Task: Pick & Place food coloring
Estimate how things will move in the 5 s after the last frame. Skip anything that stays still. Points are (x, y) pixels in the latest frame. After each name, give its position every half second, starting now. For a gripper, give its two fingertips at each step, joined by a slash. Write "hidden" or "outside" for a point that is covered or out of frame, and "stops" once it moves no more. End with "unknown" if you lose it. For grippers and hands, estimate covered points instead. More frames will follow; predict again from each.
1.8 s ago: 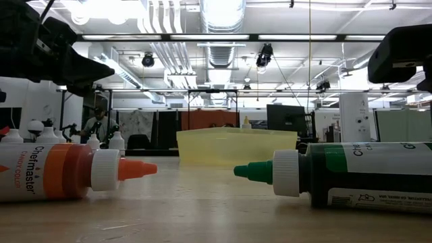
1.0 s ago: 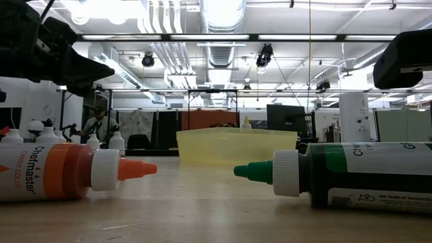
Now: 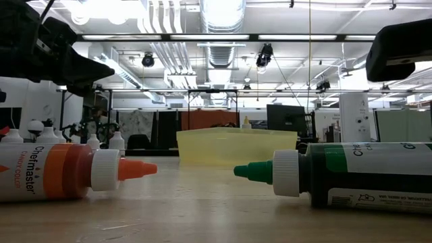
yellow food coloring bottle: hidden hidden hidden hidden hidden hidden (356, 17) (292, 28) (257, 57) (242, 55) (235, 39)
robot's right gripper: outside outside outside outside outside outside (390, 29)/(372, 36) (318, 40)/(309, 43) (280, 69)/(277, 71) (261, 60)/(258, 63) (253, 46)/(252, 49)

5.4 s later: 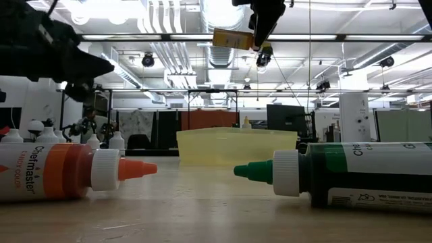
yellow food coloring bottle: (238, 40) (239, 41) (240, 41) (240, 41) (239, 39) (237, 34) (232, 8) (239, 1) stops
robot's left gripper: (111, 71)/(111, 71) (113, 64)/(113, 64) (117, 63)/(114, 46) (123, 34)/(117, 9) (151, 4)/outside (174, 11)/outside outside outside outside outside outside
robot's right gripper: (257, 47)/(256, 50) (259, 47)/(258, 50) (259, 47)/(258, 51) (259, 47)/(258, 51) (259, 45)/(258, 49) (258, 41)/(257, 46) (245, 5)/(245, 12) (244, 1)/(244, 7) stops

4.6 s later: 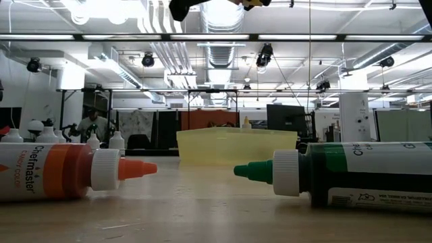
robot's right gripper: (247, 2)/(246, 8) (247, 2)/(246, 8) outside/(246, 8) outside outside outside outside outside outside outside outside

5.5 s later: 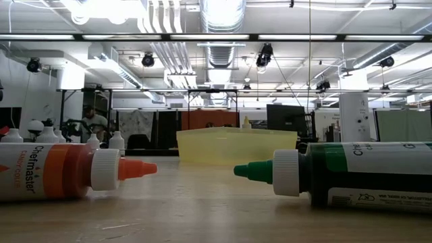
yellow food coloring bottle: hidden hidden hidden hidden (250, 0) (264, 24) (272, 56) (276, 87) (269, 104) (267, 117) (268, 122)
robot's right gripper: outside outside outside outside outside (272, 12)/(270, 14) (279, 42)/(277, 44) (281, 73)/(279, 75) (272, 90)/(271, 91) (268, 103)/(268, 104) (267, 114)/(267, 114)

